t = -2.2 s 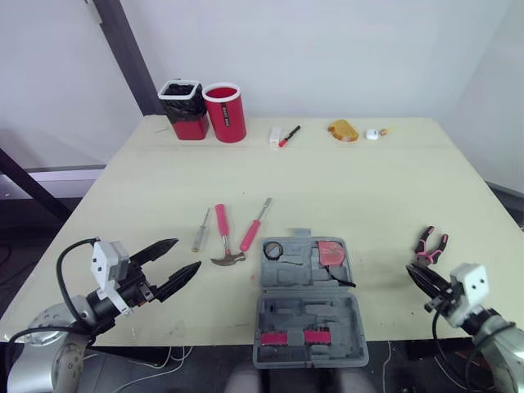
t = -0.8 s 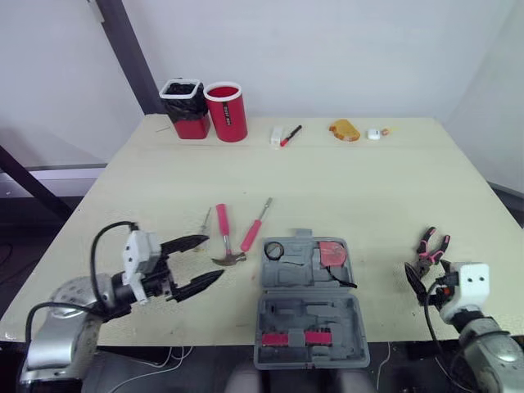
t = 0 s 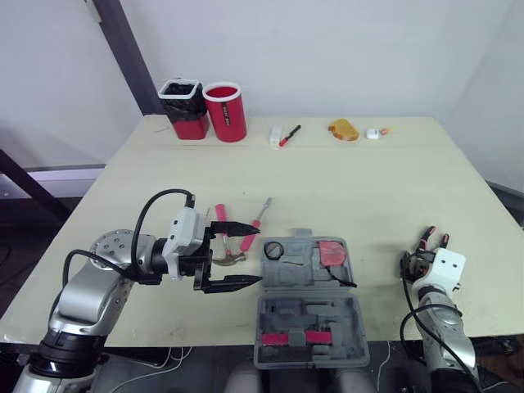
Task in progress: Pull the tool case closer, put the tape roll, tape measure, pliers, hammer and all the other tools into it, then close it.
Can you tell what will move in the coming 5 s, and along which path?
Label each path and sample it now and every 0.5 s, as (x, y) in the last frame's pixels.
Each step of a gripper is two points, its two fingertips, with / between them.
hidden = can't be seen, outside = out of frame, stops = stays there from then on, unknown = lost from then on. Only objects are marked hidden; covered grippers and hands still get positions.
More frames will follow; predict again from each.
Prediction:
pink and black pliers: (430, 253) (427, 249) (403, 246) (361, 250) (316, 262) (301, 270) (297, 272) (296, 274) stops
left gripper: (260, 232)/(263, 278) (261, 232)/(264, 280) (253, 235)/(256, 281) (241, 239)/(243, 285) (228, 243)/(229, 288) (224, 242)/(223, 286) (223, 242)/(223, 286) (224, 242)/(224, 286) (224, 242)/(224, 285) (224, 244)/(224, 288) (217, 239)/(223, 279)
right gripper: (406, 252)/(436, 256) (418, 255)/(430, 256) (402, 256)/(410, 254) (370, 260)/(374, 254) (333, 267)/(334, 260) (318, 272)/(319, 266) (313, 272)/(311, 257) (311, 270)/(304, 246) (301, 266)/(300, 256) (297, 267)/(297, 263) (310, 261)/(311, 256)

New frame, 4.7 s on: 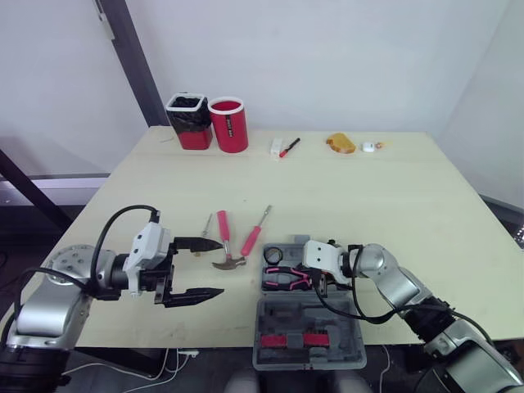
pink and black pliers: (296, 279) (298, 276) (298, 276) (298, 276) (298, 276) (298, 276) (298, 276) (298, 274) (299, 272) (299, 268) (298, 258)
grey tool case: (308, 305) (309, 305) (309, 303) (309, 303) (309, 303) (309, 303) (309, 303) (309, 301) (309, 299) (309, 295) (307, 283)
black tape roll: (273, 255) (273, 251) (273, 251) (273, 251) (273, 251) (273, 251) (274, 251) (274, 250) (274, 248) (275, 245) (275, 236)
pink tape measure: hidden (332, 254) (332, 254) (332, 254) (332, 254) (332, 254) (332, 254) (332, 252) (332, 251) (332, 248) (330, 240)
left gripper: (224, 246)/(224, 290) (213, 235)/(223, 271) (166, 249)/(189, 271) (152, 260)/(179, 278) (163, 268)/(187, 287) (216, 273)/(226, 294) (246, 293)/(246, 295) (254, 290)/(254, 293) (261, 288)/(261, 291) (267, 283)/(267, 286) (268, 272)/(268, 274)
right gripper: (296, 269)/(296, 265) (319, 255)/(320, 251) (398, 272)/(413, 262) (422, 289)/(444, 275) (417, 304)/(441, 285) (377, 304)/(392, 281) (357, 294)/(358, 290) (353, 292)/(354, 288) (349, 290)/(350, 287) (346, 286)/(347, 283) (343, 274)/(344, 272)

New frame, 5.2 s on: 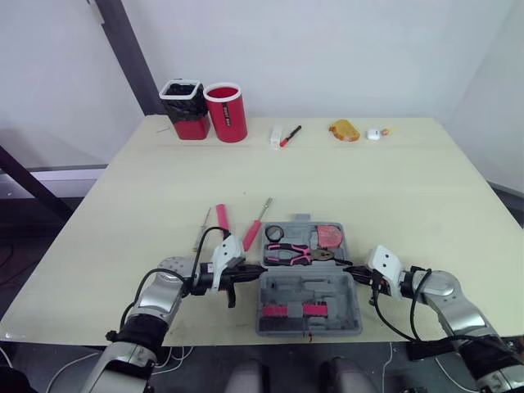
grey tool case: (307, 279) (306, 274) (306, 272) stops
pink tape measure: (329, 237) (329, 233) (329, 231) (329, 229) stops
left gripper: (268, 269)/(268, 271) (268, 263)/(268, 265) (268, 260)/(268, 263) stops
right gripper: (342, 270)/(343, 268) (341, 265)/(342, 263) (341, 263)/(342, 261) (341, 262)/(342, 260) stops

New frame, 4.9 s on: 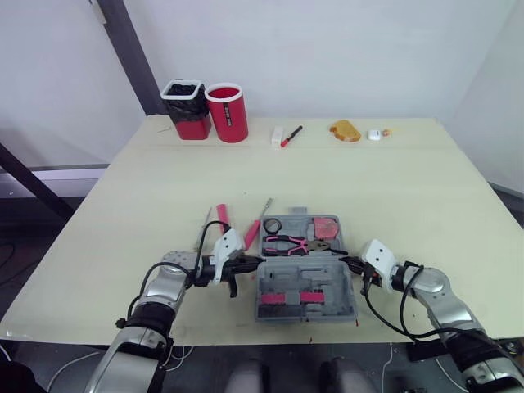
left gripper: (266, 259)/(266, 261) (266, 259)/(266, 261) (260, 259)/(261, 262) (223, 259)/(226, 262) (155, 270)/(171, 276) (108, 289)/(141, 298) (124, 246)/(160, 249) (169, 229)/(203, 230) (188, 234)/(215, 235) (197, 231)/(212, 231) (196, 227)/(203, 227)
right gripper: (338, 260)/(339, 257) (338, 260)/(339, 258) (348, 261)/(348, 259) (383, 270)/(385, 267) (424, 291)/(435, 284) (441, 310)/(469, 295) (396, 291)/(416, 264) (353, 268)/(365, 231) (345, 258)/(356, 222) (343, 255)/(356, 219) (342, 256)/(352, 217)

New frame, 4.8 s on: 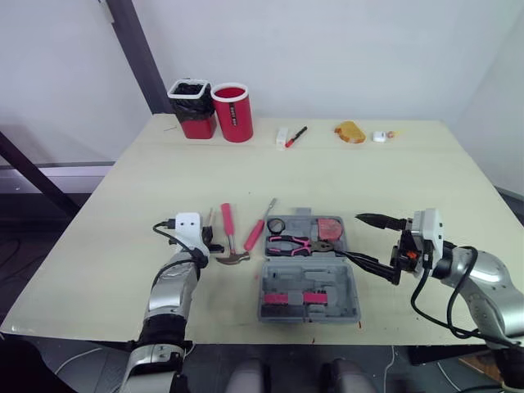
clear tester screwdriver: (206, 231) (188, 228) (244, 224) (271, 248) (287, 258) (293, 259) (296, 261) (297, 262) (297, 263) (299, 267) (301, 270)
left gripper: (203, 228)/(210, 228) (186, 225)/(192, 226) (247, 222)/(250, 226) (275, 246)/(277, 251) (291, 258)/(292, 262) (295, 260)/(296, 264) (298, 261)/(299, 265) (300, 262)/(300, 267) (299, 263)/(299, 268) (298, 267)/(298, 271) (299, 269)/(299, 273)
right gripper: (342, 253)/(355, 216) (341, 260)/(347, 219) (341, 266)/(349, 227) (350, 270)/(360, 232) (368, 274)/(380, 238) (377, 276)/(390, 240) stops

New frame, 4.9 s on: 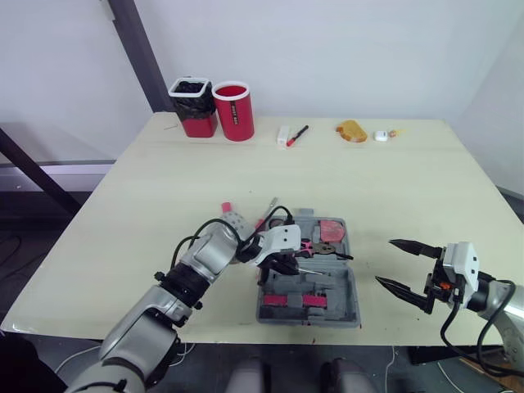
left gripper: (298, 269)/(298, 273) (303, 269)/(303, 273) (304, 262)/(303, 277) (305, 250)/(303, 267) (309, 246)/(309, 255) (305, 263)/(305, 268) (305, 269)/(305, 272) (287, 258)/(288, 262) (198, 234)/(210, 239) (119, 265)/(153, 270) (128, 254)/(163, 258)
right gripper: (375, 277)/(389, 241) (376, 279)/(389, 243) (375, 280)/(388, 244) (373, 279)/(386, 244) (369, 278)/(382, 243) (369, 278)/(382, 243) (370, 280)/(382, 245) (373, 277)/(388, 245) (401, 274)/(425, 252) (431, 293)/(459, 276) (426, 283)/(452, 263)

